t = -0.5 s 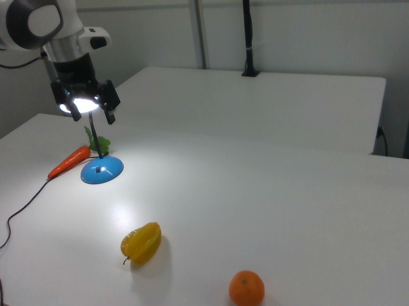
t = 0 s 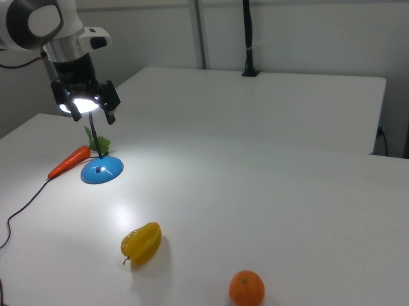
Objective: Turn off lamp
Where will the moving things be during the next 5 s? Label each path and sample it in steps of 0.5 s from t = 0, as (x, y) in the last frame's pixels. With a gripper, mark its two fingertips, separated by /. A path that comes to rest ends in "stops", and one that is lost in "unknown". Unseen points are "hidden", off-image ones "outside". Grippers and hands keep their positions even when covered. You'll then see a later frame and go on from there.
gripper: (112, 122)/(81, 120) (111, 123)/(81, 120) (107, 126)/(85, 123) (98, 130)/(95, 130) (94, 135)/(93, 135) (92, 141)/(92, 141) (95, 146)/(95, 146) (97, 152)/(97, 152) (96, 155)/(95, 155) (97, 162)/(96, 162) (100, 167)/(100, 167)

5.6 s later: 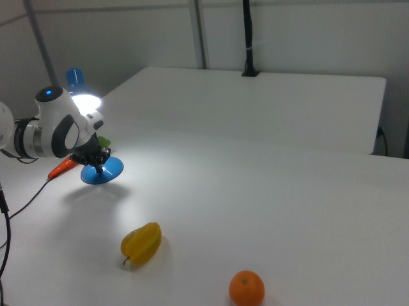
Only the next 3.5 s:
gripper: (101, 169)/(101, 169) (101, 170)/(101, 170) (101, 170)/(101, 170) (100, 174)/(100, 174) (94, 168)/(88, 168) (93, 155)/(64, 156) (85, 141)/(55, 139) (104, 133)/(73, 128)

